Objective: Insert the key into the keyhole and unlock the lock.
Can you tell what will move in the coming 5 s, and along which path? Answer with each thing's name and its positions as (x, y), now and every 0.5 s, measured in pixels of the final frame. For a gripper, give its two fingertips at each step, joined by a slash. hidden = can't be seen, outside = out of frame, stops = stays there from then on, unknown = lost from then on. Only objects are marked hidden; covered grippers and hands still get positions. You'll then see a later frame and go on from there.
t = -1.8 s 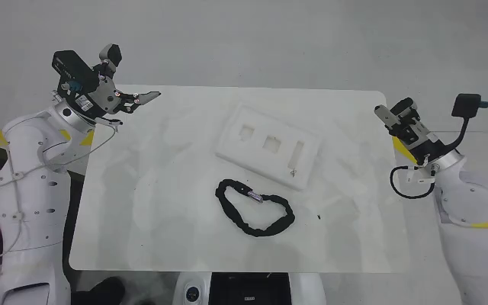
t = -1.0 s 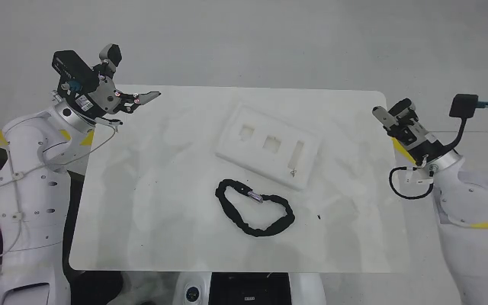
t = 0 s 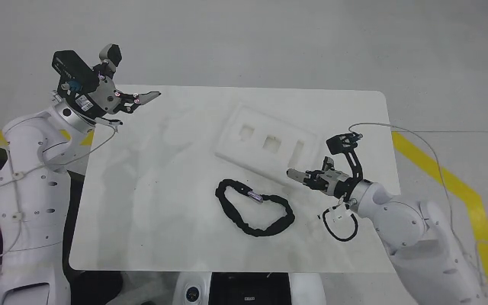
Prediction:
small metal key: hidden hidden hidden hidden hidden hidden hidden (319, 148) (328, 144) (337, 141) (337, 141)
robot's left gripper: (118, 47)/(162, 97) (118, 47)/(162, 97) (118, 47)/(162, 97) (118, 47)/(162, 97) (118, 47)/(162, 97) (118, 47)/(162, 97) (118, 47)/(162, 97) (118, 47)/(162, 97) (118, 47)/(162, 97) (182, 81)/(202, 138) (236, 124)/(233, 179)
robot's right gripper: (286, 173)/(318, 164) (284, 174)/(317, 165) (269, 177)/(307, 166) (277, 172)/(301, 171) (281, 172)/(296, 172) (291, 169)/(292, 170) (306, 154)/(306, 154) (307, 150)/(308, 150) (336, 140)/(337, 140) (343, 137)/(344, 137) (343, 137)/(344, 137)

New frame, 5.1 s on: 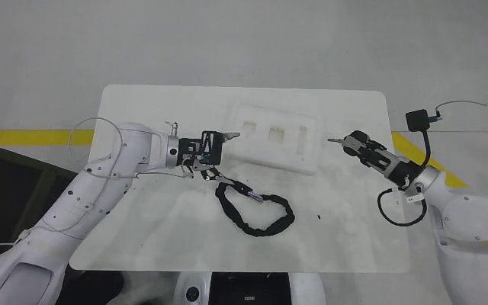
robot's left gripper: (238, 133)/(232, 186) (242, 156)/(227, 205) (243, 161)/(227, 209) (256, 173)/(235, 217) (259, 175)/(242, 215) (260, 175)/(245, 212) (257, 175)/(241, 218) (260, 185)/(249, 211) (260, 187)/(252, 207) (261, 190)/(254, 207) (263, 190)/(260, 198)

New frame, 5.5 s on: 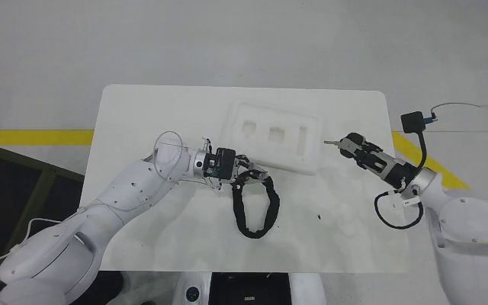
small metal key: (333, 143) (310, 151) (287, 159) (288, 158) (288, 157) (288, 156) (286, 156) (284, 156) (281, 155) stops
black chain lock: (255, 203) (260, 194) (264, 185) stops
robot's left gripper: (266, 176)/(266, 180) (270, 155)/(270, 159) (281, 155)/(281, 159) (282, 156)/(282, 160) (282, 157)/(282, 161) (281, 156)/(281, 160) (281, 157)/(281, 161) (280, 157)/(280, 161) (281, 157)/(281, 161) (280, 154)/(280, 158) (278, 153)/(279, 157)
robot's right gripper: (340, 139)/(340, 139) (303, 160)/(304, 159) (290, 155)/(291, 155) (290, 153)/(290, 153) (289, 153)/(290, 153) (292, 152)/(292, 152) (291, 152)/(291, 152) (287, 153)/(288, 153) (281, 151)/(282, 151) (270, 150)/(293, 148) (281, 150)/(284, 149)

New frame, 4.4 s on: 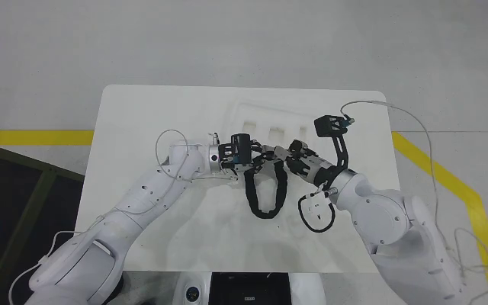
small metal key: (278, 154) (279, 153) (280, 153) (279, 153) (279, 153) (279, 153) (281, 158) (281, 163) stops
robot's left gripper: (280, 155)/(280, 159) (278, 153)/(279, 157) (279, 154)/(279, 158) (278, 153)/(278, 157) (280, 157)/(279, 161) (278, 156)/(277, 159) (278, 161)/(277, 165) (281, 166)/(280, 169) stops
robot's right gripper: (273, 149)/(288, 148) (277, 151)/(290, 149) (280, 149)/(281, 149) (276, 146)/(295, 139) (282, 185)/(305, 133) (290, 191)/(308, 132) (284, 199)/(294, 136) (280, 192)/(284, 141) (277, 174)/(278, 158) (276, 168)/(276, 167) (272, 164)/(273, 163)

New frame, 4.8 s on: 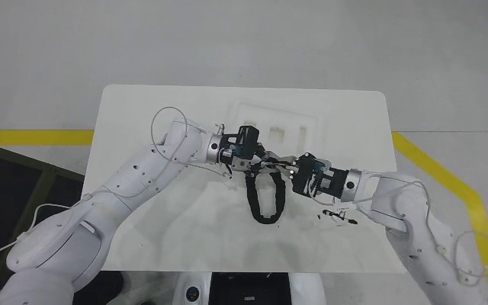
small metal key: (278, 165) (277, 163) (276, 160) (272, 158) (264, 145) (261, 134) (263, 127) (265, 120) stops
black chain lock: (265, 191) (264, 189) (263, 186) (264, 185) (264, 178) (264, 174) (262, 172) stops
robot's left gripper: (281, 167)/(280, 171) (280, 166)/(280, 170) (278, 158)/(277, 162) (278, 159)/(277, 164) (273, 149)/(272, 154) (254, 124)/(255, 132) (239, 90)/(248, 141) (198, 68)/(212, 126) (141, 46)/(168, 109) (126, 47)/(156, 110) (126, 47)/(156, 110)
robot's right gripper: (275, 163)/(275, 162) (266, 179)/(280, 149) (276, 190)/(302, 145) (266, 167)/(269, 161) (276, 163)/(276, 162) (281, 160)/(291, 148) (293, 158)/(329, 129) (332, 132)/(377, 106) (369, 116)/(422, 95) (374, 114)/(430, 92) (374, 114)/(430, 92)

